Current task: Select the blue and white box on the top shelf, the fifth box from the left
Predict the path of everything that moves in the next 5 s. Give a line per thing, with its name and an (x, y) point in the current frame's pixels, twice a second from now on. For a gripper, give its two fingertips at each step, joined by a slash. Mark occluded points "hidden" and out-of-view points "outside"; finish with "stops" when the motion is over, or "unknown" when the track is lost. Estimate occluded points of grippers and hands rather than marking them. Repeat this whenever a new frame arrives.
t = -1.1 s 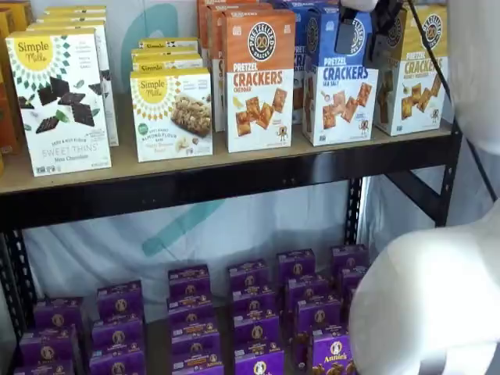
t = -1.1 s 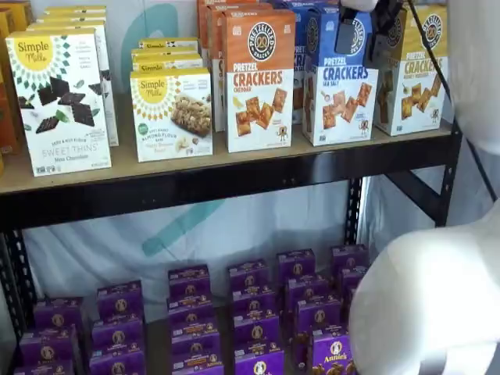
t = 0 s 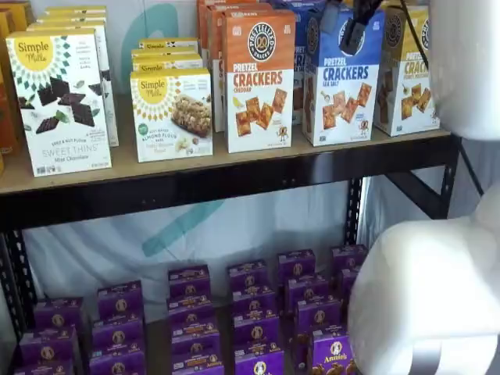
black two-finger gripper: (327, 30)/(348, 53) (324, 12)/(334, 34) (330, 3)/(336, 22) (332, 4)/(337, 23) (333, 11)/(339, 28) (334, 17)/(341, 34) (336, 24)/(344, 40) (338, 30)/(346, 45) (339, 33)/(347, 46) (339, 37)/(345, 47) (339, 39)/(343, 48)

